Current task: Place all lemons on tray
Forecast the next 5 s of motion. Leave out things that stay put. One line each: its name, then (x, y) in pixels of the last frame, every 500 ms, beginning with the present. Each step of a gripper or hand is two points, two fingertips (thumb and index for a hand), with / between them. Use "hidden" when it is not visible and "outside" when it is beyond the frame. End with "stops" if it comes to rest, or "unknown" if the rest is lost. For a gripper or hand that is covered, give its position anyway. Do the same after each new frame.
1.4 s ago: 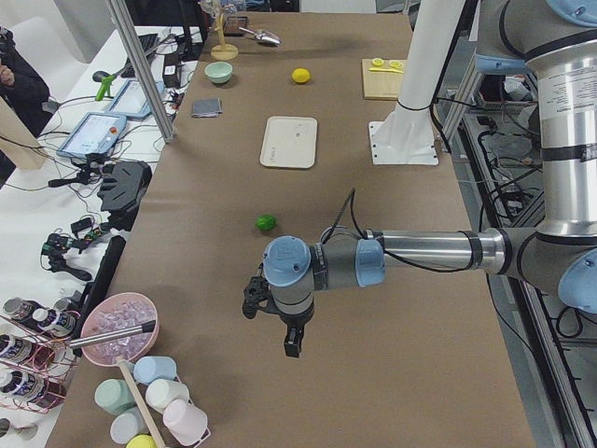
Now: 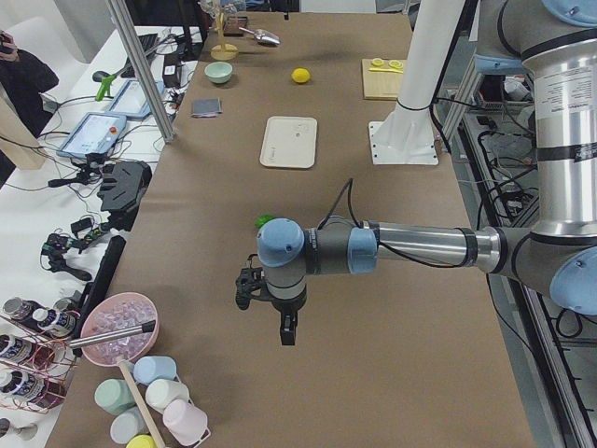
green lime: (266, 222) (266, 222) (266, 222) (266, 222) (266, 221) (267, 217) (267, 212) (266, 206) (256, 197) (255, 188) (255, 179)
yellow lemon: (300, 76) (300, 76) (300, 76) (300, 76) (300, 76) (300, 75) (299, 75) (295, 76) (277, 82) hidden hidden
robot's left gripper: (291, 339)/(294, 304) (258, 277)/(258, 250) (263, 236)/(260, 213) (266, 225)/(263, 205) (263, 224)/(261, 205) (266, 229)/(265, 212) (267, 226)/(267, 215) (266, 213)/(266, 202) (256, 205)/(255, 194) (249, 195)/(249, 183) (253, 188)/(253, 176)
robot's right gripper: (287, 20)/(291, 12) (290, 42)/(292, 34) (297, 61)/(297, 53) (299, 69)/(298, 62) (300, 75)/(298, 67) (303, 79)/(301, 71) (303, 79)/(302, 72) (299, 79)/(297, 74) (281, 86)/(279, 81) (276, 104)/(273, 99) (291, 119)/(287, 115)

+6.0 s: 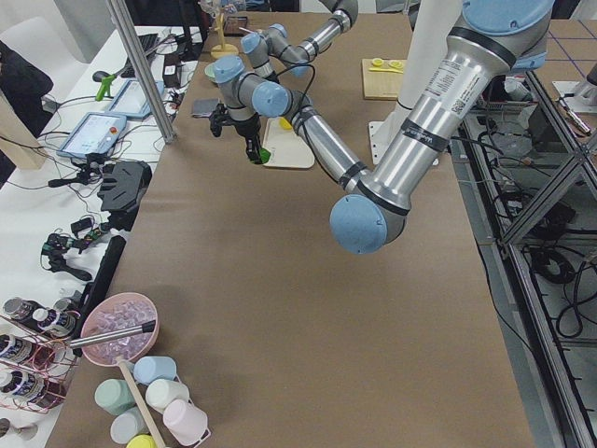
green lime: (260, 156) (268, 138) (274, 134) (280, 132) (282, 144) stops
person's hand: outside (7, 49)/(0, 49) (9, 46)/(1, 45) (11, 43)/(3, 41) (13, 44)/(4, 42) (13, 44)/(4, 43) (13, 45)/(4, 44) (11, 51)/(3, 49) (8, 58)/(2, 56) (5, 66)/(0, 64) (4, 69)/(0, 66)
robot's left gripper: (259, 164)/(260, 153) (267, 147)/(267, 137) (279, 136)/(279, 127) (279, 139)/(281, 131) (282, 150)/(284, 142) (280, 152)/(283, 138) (260, 167)/(265, 150) (232, 218)/(242, 197) (232, 271)/(243, 246) (278, 298)/(287, 271) (297, 337)/(301, 304)
robot's right gripper: (287, 115)/(282, 109) (274, 90)/(272, 87) (284, 71)/(284, 68) (282, 54)/(282, 51) (284, 39)/(284, 32) (285, 25)/(286, 17) (283, 19)/(286, 11) (284, 17)/(287, 9) stops

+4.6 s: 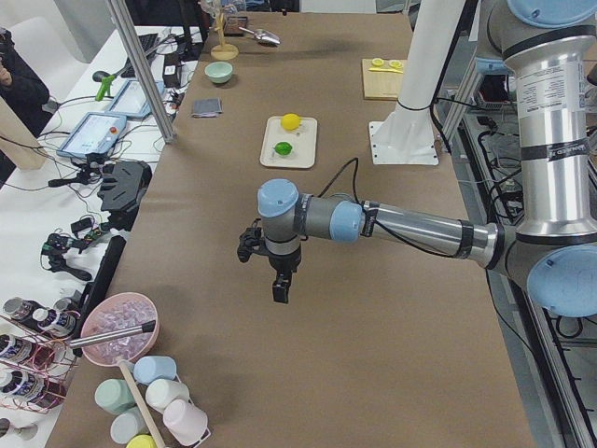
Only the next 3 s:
robot's left gripper: (285, 302)/(293, 274) (299, 349)/(303, 315) (297, 351)/(300, 316) (293, 340)/(296, 305) (288, 336)/(292, 301) stops

